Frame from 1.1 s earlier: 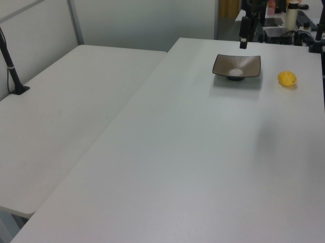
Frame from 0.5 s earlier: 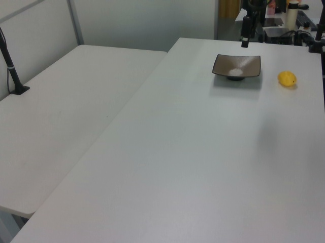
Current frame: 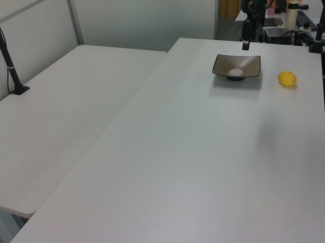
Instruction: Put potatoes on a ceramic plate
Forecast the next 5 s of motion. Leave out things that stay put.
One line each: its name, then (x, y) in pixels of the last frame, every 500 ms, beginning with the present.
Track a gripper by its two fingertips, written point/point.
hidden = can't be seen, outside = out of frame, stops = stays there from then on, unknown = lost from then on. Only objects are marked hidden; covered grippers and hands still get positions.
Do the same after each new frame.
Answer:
yellow potato: (287, 78) (287, 78) (287, 78) (287, 78) (287, 78) (287, 78) (287, 78) (287, 78) (288, 78) (285, 74) (271, 62)
gripper: (252, 41)/(246, 50) (258, 36)/(251, 45) (275, 39)/(265, 49) (281, 46)/(270, 56) (289, 56)/(277, 65) (284, 66)/(273, 75) (288, 67)/(277, 76) (295, 72)/(283, 81) (294, 75)/(286, 82) (293, 72)/(284, 78) (278, 62)/(267, 65)

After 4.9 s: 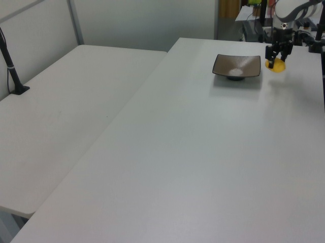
yellow potato: (275, 65) (254, 53) (236, 62) (232, 66) stops
gripper: (281, 65)/(271, 68) (259, 55)/(248, 54) (256, 55)/(240, 53) (254, 51)/(238, 48) (255, 50)/(239, 48) (261, 44)/(245, 45) (264, 29)/(251, 32) (246, 35)/(235, 42) (239, 35)/(228, 41) (245, 34)/(235, 42) (249, 34)/(240, 42)

